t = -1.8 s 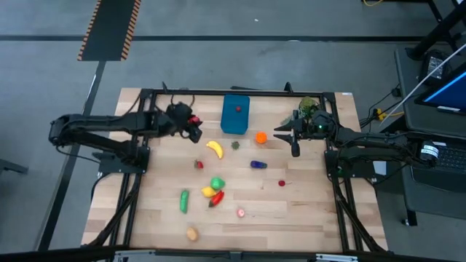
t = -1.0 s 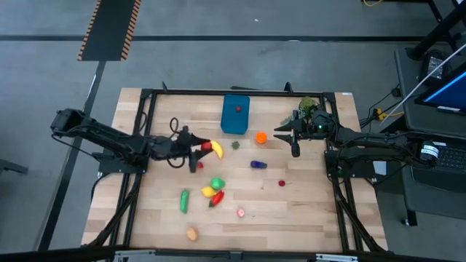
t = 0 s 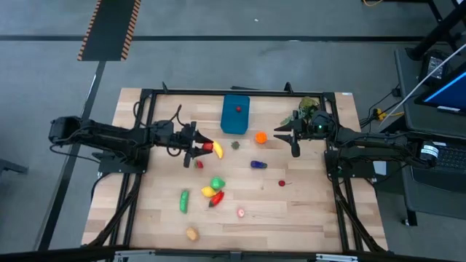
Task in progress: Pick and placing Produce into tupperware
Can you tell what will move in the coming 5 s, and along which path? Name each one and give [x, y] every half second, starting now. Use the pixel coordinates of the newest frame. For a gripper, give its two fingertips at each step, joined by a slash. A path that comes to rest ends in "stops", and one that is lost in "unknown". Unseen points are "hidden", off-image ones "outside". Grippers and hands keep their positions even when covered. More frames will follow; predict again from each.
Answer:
red toy apple: [208, 147] [207, 137] [219, 129] [234, 120] [236, 111] hidden hidden hidden hidden hidden [232, 110]
robot's left gripper: [214, 143]/[213, 151] [213, 133]/[213, 141] [224, 126]/[224, 133] [240, 117]/[240, 123] [239, 107]/[241, 114] [237, 104]/[240, 110] [235, 102]/[238, 108] [234, 101]/[236, 108] [234, 100]/[237, 108] [230, 101]/[233, 109] [240, 105]/[243, 113]

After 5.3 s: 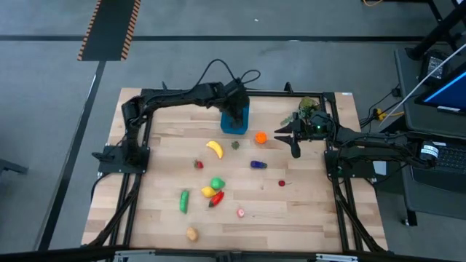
robot's left gripper: [241, 109]/[243, 118] [227, 122]/[229, 131] [209, 132]/[210, 142] [204, 139]/[205, 149] [202, 134]/[204, 143] stops
robot's right gripper: [274, 137]/[275, 132] [274, 137]/[275, 132] [273, 136]/[274, 131] [273, 133]/[274, 128] [273, 140]/[275, 130] [268, 140]/[270, 129] [267, 138]/[268, 127] [265, 146]/[265, 136] [263, 144]/[264, 133] stops

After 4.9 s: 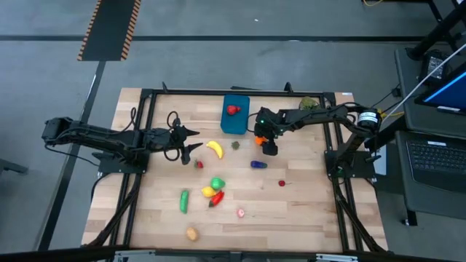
toy orange: [261, 139] [261, 139] [261, 139] [261, 139] [261, 136] [266, 122] [273, 115] [279, 117] [279, 121] [275, 126] [276, 127]
robot's right gripper: [261, 146]/[261, 135] [260, 145]/[260, 135] [260, 145]/[260, 135] [259, 145]/[260, 136] [259, 142]/[260, 132] [262, 127]/[265, 117] [269, 121]/[272, 111] [275, 120]/[279, 110] [271, 129]/[273, 120] [269, 132]/[271, 121] [273, 131]/[274, 120]

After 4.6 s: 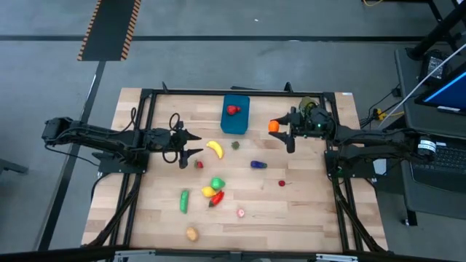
toy orange: [274, 127] [277, 127] [279, 123] [272, 116] [253, 115] [241, 116] [241, 118] [243, 119] [240, 113] stops
robot's right gripper: [269, 132]/[271, 122] [273, 132]/[274, 121] [274, 126]/[277, 115] [268, 120]/[273, 111] [247, 120]/[251, 110] [237, 120]/[240, 110] [240, 125]/[240, 114] [242, 126]/[242, 116] [238, 120]/[239, 110] stops

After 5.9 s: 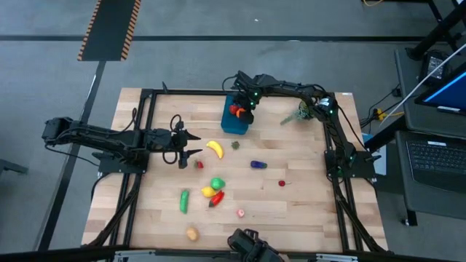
robot's right gripper: [240, 120]/[242, 112] [240, 120]/[242, 111] [240, 118]/[242, 110] [239, 111]/[240, 102] [240, 110]/[241, 100] [264, 122]/[264, 110] [278, 134]/[278, 122] [279, 146]/[278, 135] [280, 151]/[279, 142] [286, 164]/[285, 155] [281, 177]/[281, 169]

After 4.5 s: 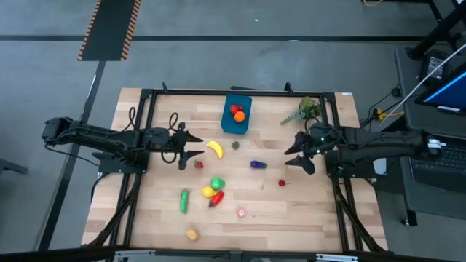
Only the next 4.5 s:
robot's right gripper: [286, 164]/[285, 155] [281, 177]/[281, 169] [284, 184]/[287, 175] [283, 187]/[286, 178] [280, 189]/[283, 180] [279, 189]/[283, 180] [282, 185]/[284, 182] [283, 184]/[283, 183] [279, 170]/[279, 170] [273, 147]/[273, 146]

